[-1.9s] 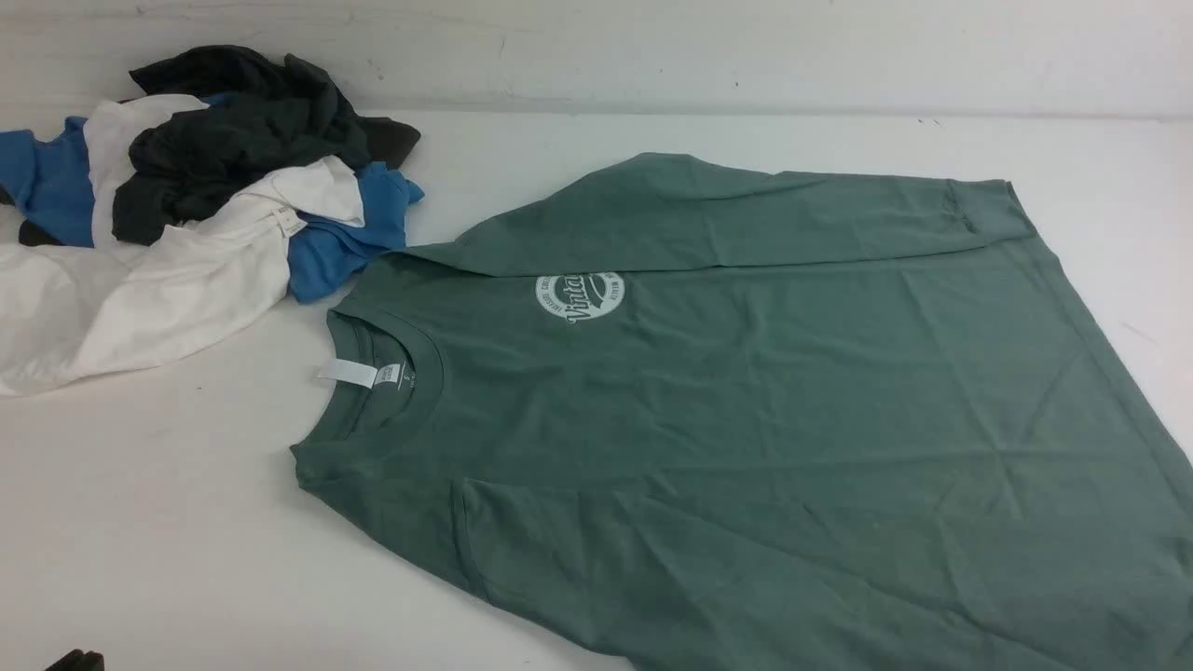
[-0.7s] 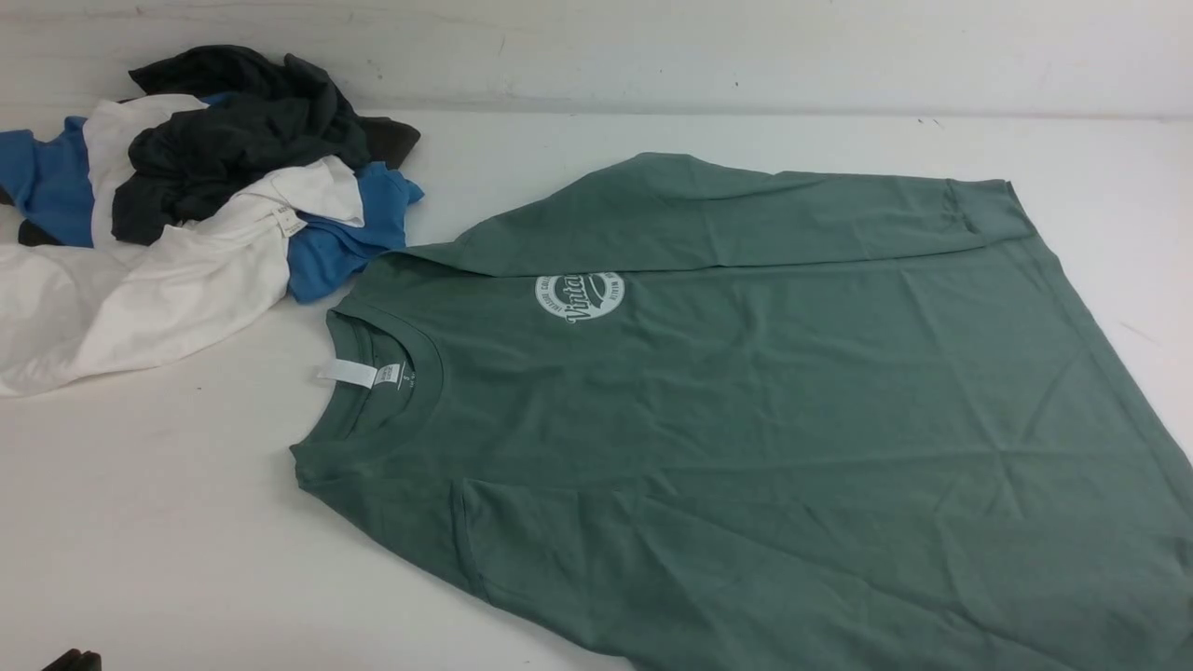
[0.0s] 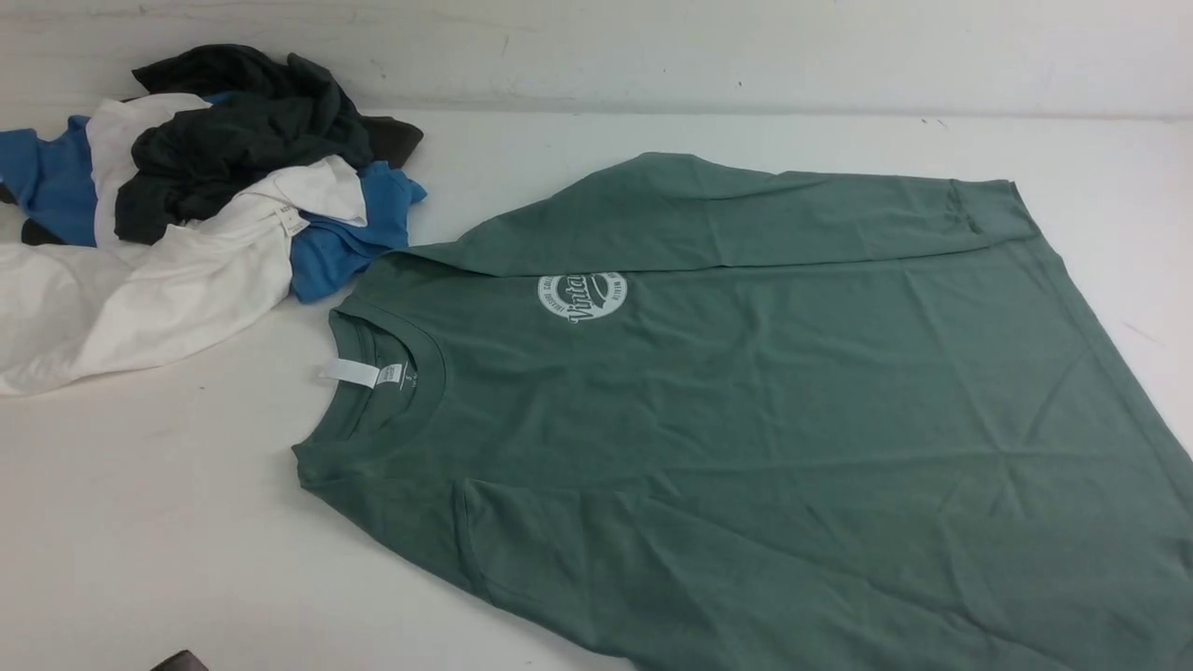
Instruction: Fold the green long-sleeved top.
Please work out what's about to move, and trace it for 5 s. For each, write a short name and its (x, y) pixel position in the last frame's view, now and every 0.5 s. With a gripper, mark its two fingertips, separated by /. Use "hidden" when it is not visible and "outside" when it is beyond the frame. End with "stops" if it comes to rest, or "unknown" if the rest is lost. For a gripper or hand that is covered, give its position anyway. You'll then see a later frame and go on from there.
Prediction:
green long-sleeved top: (787, 421) (787, 421) (787, 421) (787, 421) (787, 421) (787, 421) (787, 413) (786, 392) (784, 400) stops
robot's left gripper: outside (183, 647)/(183, 647) outside outside outside outside (286, 660)/(286, 660) (217, 464)/(217, 464) (273, 488)/(274, 488) (353, 515)/(353, 515) (358, 529)/(358, 528)
robot's right gripper: outside outside outside outside outside outside outside (1127, 46)/(1129, 46) (1044, 267)/(1070, 263) (1051, 221)/(1109, 227) (1000, 206)/(1040, 219)

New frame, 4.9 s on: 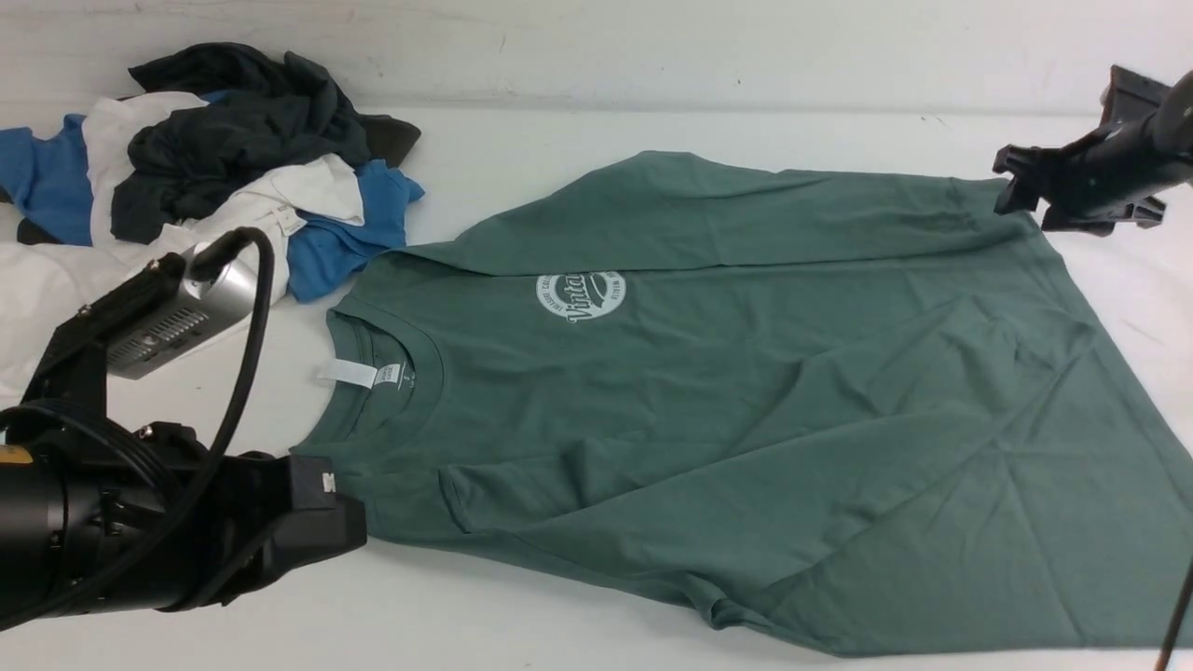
robot's left gripper: (357, 528)/(358, 527) (358, 529)/(358, 529) (356, 533)/(356, 532) (353, 536)/(353, 536) (353, 536)/(353, 536) (353, 543)/(354, 543) (352, 542)/(352, 542) (342, 498)/(342, 498) (338, 499)/(338, 499) (336, 491)/(336, 491) (335, 489)/(336, 489)
robot's right gripper: (1003, 204)/(1044, 218) (999, 209)/(1038, 222) (1023, 222)/(1027, 223) (1056, 188)/(1060, 188) (1049, 224)/(1069, 225) (1046, 222)/(1068, 224) (1059, 220)/(1059, 220) (1107, 95)/(1107, 95) (1072, 199)/(1088, 200) (1042, 243)/(1075, 246) (1051, 245)/(1065, 246)

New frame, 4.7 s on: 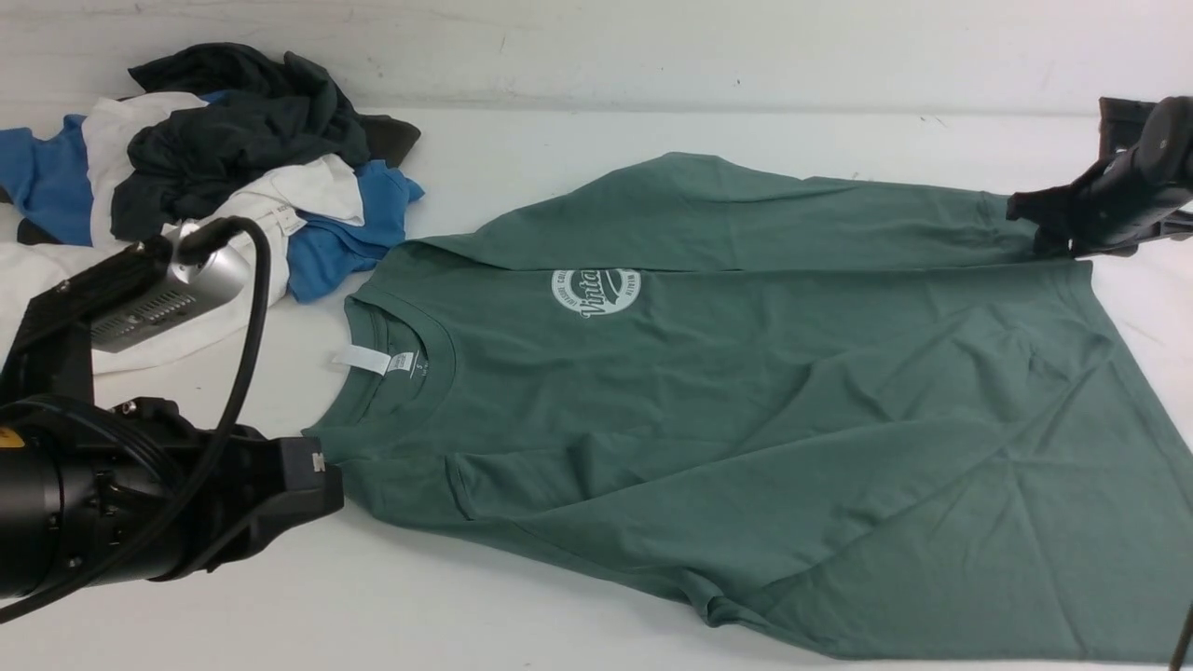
green long-sleeved top: (796, 406) (802, 406) (807, 405) (812, 404) (815, 409) (815, 421) (815, 429) (815, 429) (815, 429) (815, 429) (793, 441)
robot's left gripper: (335, 490)/(336, 490) (334, 485)/(334, 485) (332, 480)/(333, 479) (330, 474)/(331, 474) (336, 487)/(337, 487) (339, 423)/(340, 423) (340, 439)/(341, 439) (260, 497)/(278, 497) (307, 536)/(363, 531) (364, 484)/(413, 473) (389, 494)/(395, 493)
robot's right gripper: (1043, 244)/(1074, 247) (1060, 246)/(1067, 247) (1078, 233)/(1083, 233) (1096, 195)/(1101, 195) outside (1166, 432)/(1173, 433) outside (1161, 423)/outside (1190, 538)/outside (1186, 526)/outside (1179, 531)/outside

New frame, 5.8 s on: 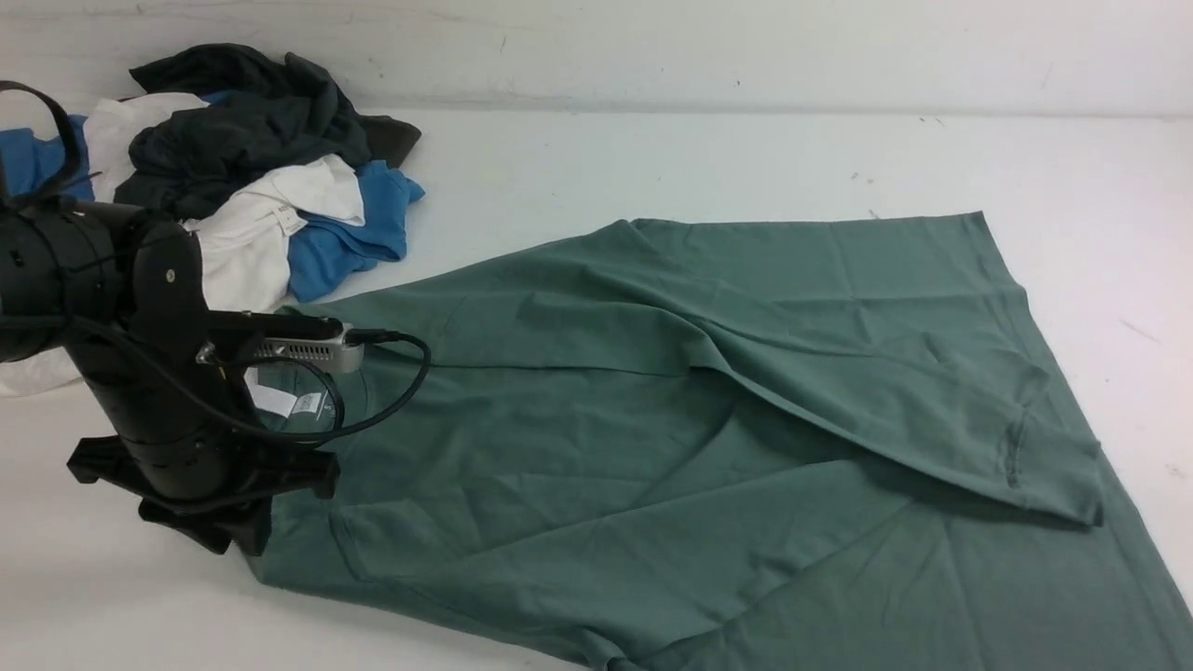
green long-sleeved top: (734, 473) (729, 473) (729, 473) (729, 473) (729, 473) (729, 473) (730, 473) (731, 473) (731, 473) (723, 481) (687, 516)
robot's left gripper: (233, 537)/(260, 540) (263, 591)/(321, 598) (390, 627)/(437, 657) (576, 634)/outside (571, 669)/outside (609, 659)/outside outside (585, 619)/(593, 630) (609, 618)/outside (627, 638)/outside outside

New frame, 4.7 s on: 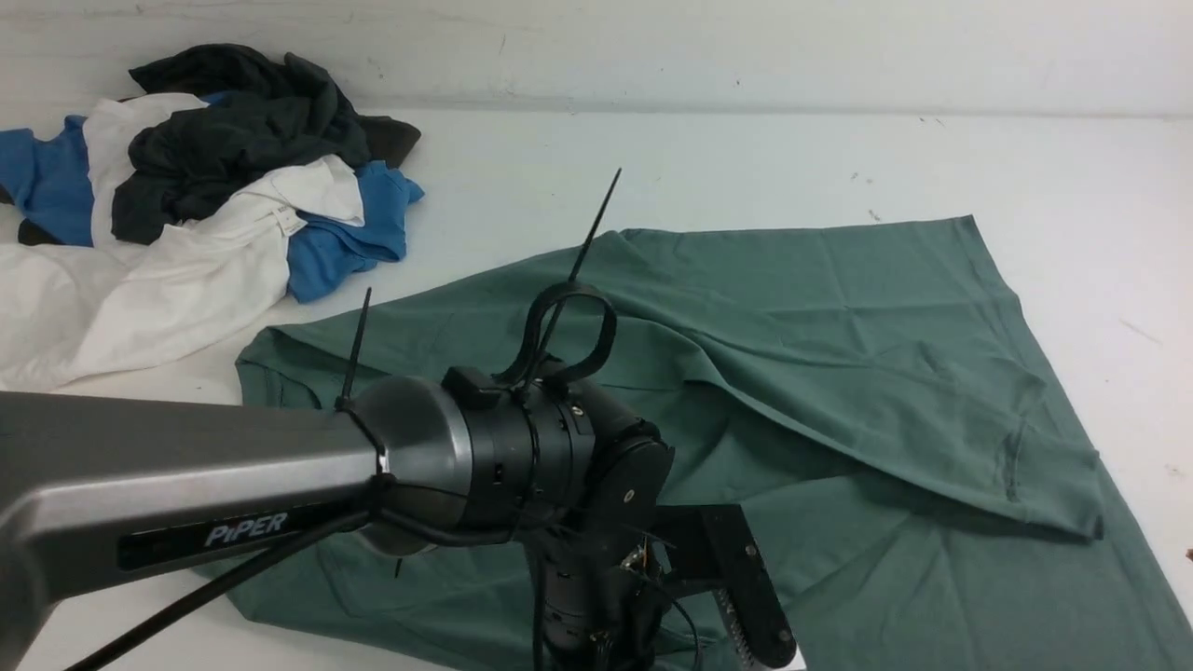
green long-sleeved top: (718, 486) (677, 526) (677, 526) (676, 526) (674, 527) (673, 527) (673, 527) (669, 537) (662, 541) (666, 476) (670, 435)
robot's left gripper: outside outside outside outside outside outside outside outside outside (552, 482)/(556, 485) (525, 330)/(528, 332)
robot's right gripper: outside outside outside outside outside outside outside outside outside outside (1059, 246)/(1064, 247)

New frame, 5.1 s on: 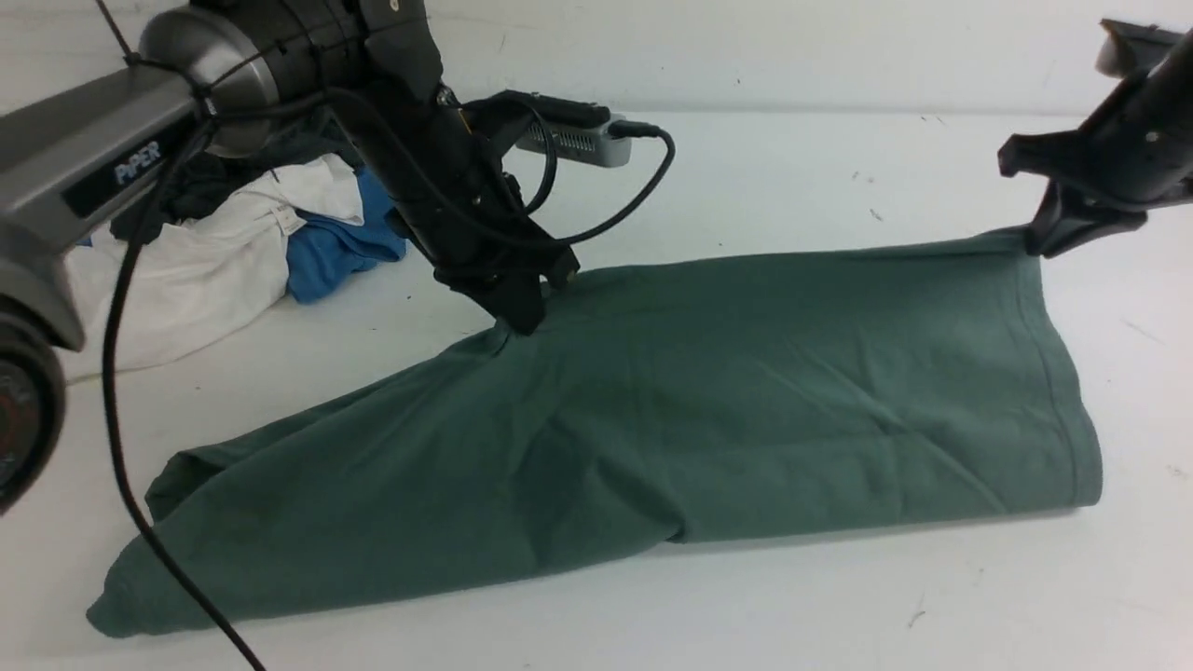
green long-sleeved top: (671, 427) (649, 417) (628, 401) (611, 388) (620, 392) (661, 413) (714, 450) (775, 510) stops
robot's left gripper: (528, 324)/(531, 326) (538, 338)/(541, 339) (545, 324)/(553, 326) (465, 283)/(513, 298) (429, 272)/(472, 286) (463, 284)/(505, 293) (440, 402)/(464, 406) (458, 451)/(487, 453) (613, 344)/(650, 355) (682, 391)/(714, 407) (700, 402)/(701, 402)
robot's right gripper: (1034, 245)/(1039, 246) (967, 297)/(970, 298) (936, 204)/(940, 205) (883, 186)/(939, 195) (997, 291)/(1057, 293) (1012, 336)/(1017, 337) (1123, 532)/(1130, 533) outside outside outside (1189, 514)/outside

